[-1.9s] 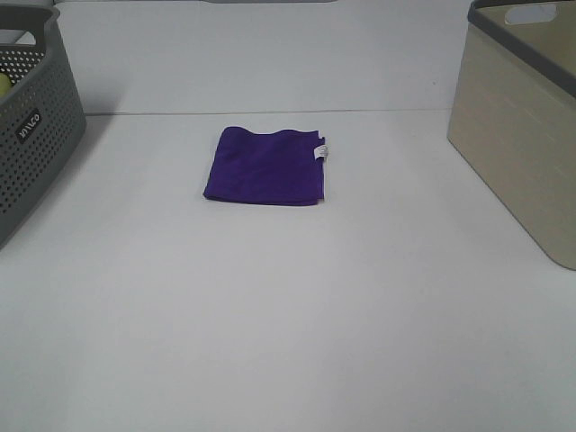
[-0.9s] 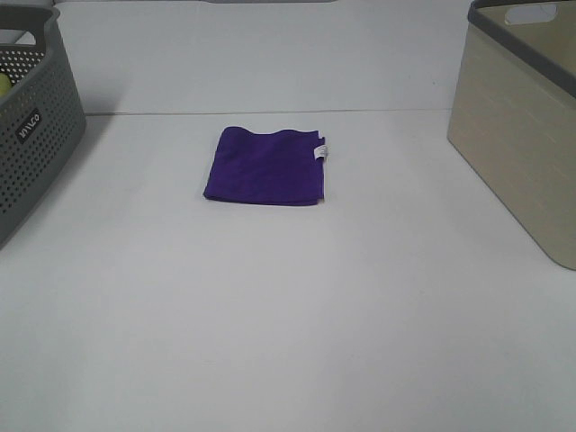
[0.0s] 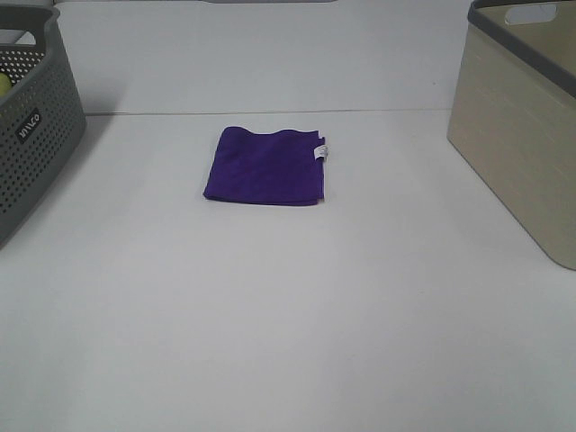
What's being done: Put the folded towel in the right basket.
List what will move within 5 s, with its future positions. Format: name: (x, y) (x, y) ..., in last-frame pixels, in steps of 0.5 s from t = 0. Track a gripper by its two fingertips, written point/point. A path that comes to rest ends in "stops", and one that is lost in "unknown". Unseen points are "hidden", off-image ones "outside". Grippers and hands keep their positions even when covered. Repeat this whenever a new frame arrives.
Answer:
folded purple towel: (267, 167) (267, 167) (267, 167) (267, 167) (267, 167) (267, 167) (267, 167) (267, 167) (267, 167) (267, 167) (234, 171)
black robot gripper: outside outside outside outside outside (507, 106)/(559, 120) (422, 120)/(476, 136) (338, 135)/(392, 152) (286, 146)/(341, 163) (277, 147)/(329, 166) (244, 164)/(265, 170)

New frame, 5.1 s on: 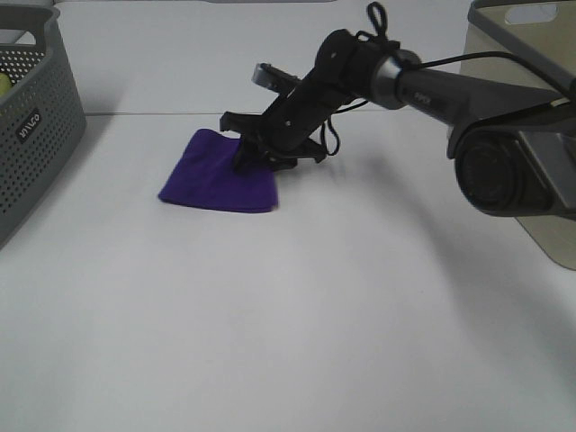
folded purple towel: (224, 173) (188, 183) (258, 82) (311, 9) hidden hidden hidden hidden hidden hidden hidden
black robot gripper: (237, 170)/(248, 171) (217, 186)/(223, 184) outside outside outside outside outside outside outside outside outside

